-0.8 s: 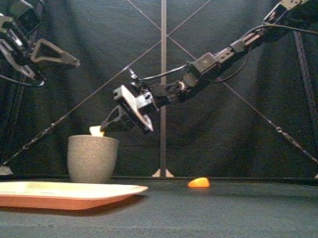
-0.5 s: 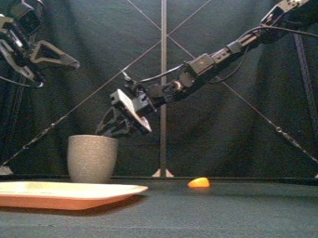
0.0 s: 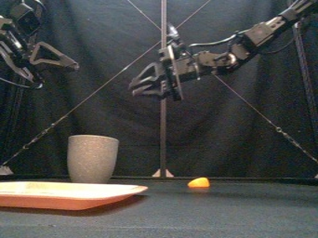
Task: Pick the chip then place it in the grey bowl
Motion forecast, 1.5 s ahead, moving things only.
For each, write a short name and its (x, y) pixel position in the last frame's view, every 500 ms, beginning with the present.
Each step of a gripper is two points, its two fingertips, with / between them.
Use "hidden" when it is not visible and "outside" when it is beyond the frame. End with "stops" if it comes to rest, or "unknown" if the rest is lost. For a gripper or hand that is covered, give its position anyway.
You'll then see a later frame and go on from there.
left gripper: (78, 67)/(77, 68) (78, 67)/(77, 69) (77, 72)/(76, 74) (74, 79)/(73, 81)
right gripper: (130, 87)/(133, 93) (193, 60)/(191, 69) (241, 46)/(236, 57) (244, 50)/(238, 60)

